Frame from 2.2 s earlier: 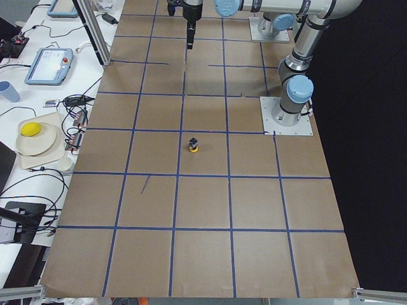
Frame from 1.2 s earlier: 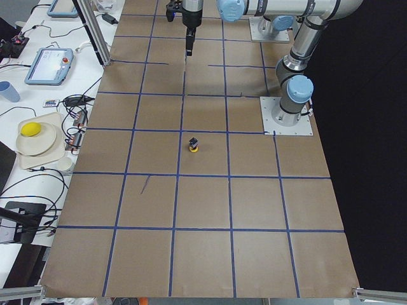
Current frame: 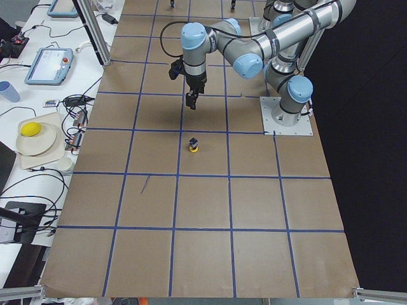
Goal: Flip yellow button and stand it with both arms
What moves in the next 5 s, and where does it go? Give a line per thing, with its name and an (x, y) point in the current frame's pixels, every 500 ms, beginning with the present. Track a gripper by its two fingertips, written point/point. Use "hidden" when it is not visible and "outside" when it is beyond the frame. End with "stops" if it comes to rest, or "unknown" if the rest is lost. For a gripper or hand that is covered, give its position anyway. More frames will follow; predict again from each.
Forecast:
yellow and black push button: (193, 145) (193, 145) (193, 145) (193, 145) (193, 145) (193, 145) (193, 144) (190, 141) (188, 139) hidden hidden
robot's left gripper: (194, 108)/(201, 94) (197, 117)/(206, 103) (193, 127)/(204, 115) (188, 140)/(201, 128) (187, 145)/(199, 133) (189, 147)/(201, 135) (190, 148)/(201, 137) (191, 147)/(198, 140) (187, 141)/(193, 136) (189, 107)/(195, 101) (193, 69)/(196, 61)

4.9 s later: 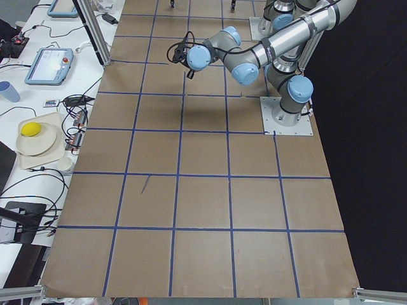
robot's left gripper: (192, 74)/(196, 67) (194, 40)/(195, 32) (193, 14)/(194, 5) (194, 6)/outside stops
robot's right gripper: outside outside outside outside outside outside outside/(196, 0) stops

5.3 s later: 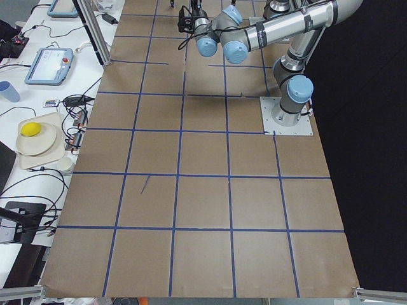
robot's left gripper: (193, 5)/outside (192, 5)/outside (192, 5)/outside (192, 5)/outside (193, 6)/outside (193, 12)/outside (195, 20)/outside (187, 41)/(188, 21) (184, 54)/(187, 37) (191, 47)/(194, 34) (192, 45)/(194, 32)
robot's right gripper: outside/(196, 0) outside/(199, 3) outside/(196, 3) outside/(194, 0) outside outside outside outside outside outside outside

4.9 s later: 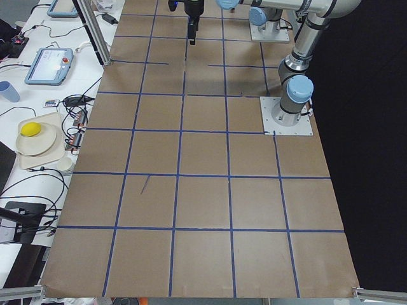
robot's right gripper: outside outside outside outside (204, 0)/(200, 1) outside/(198, 1) outside outside outside outside outside

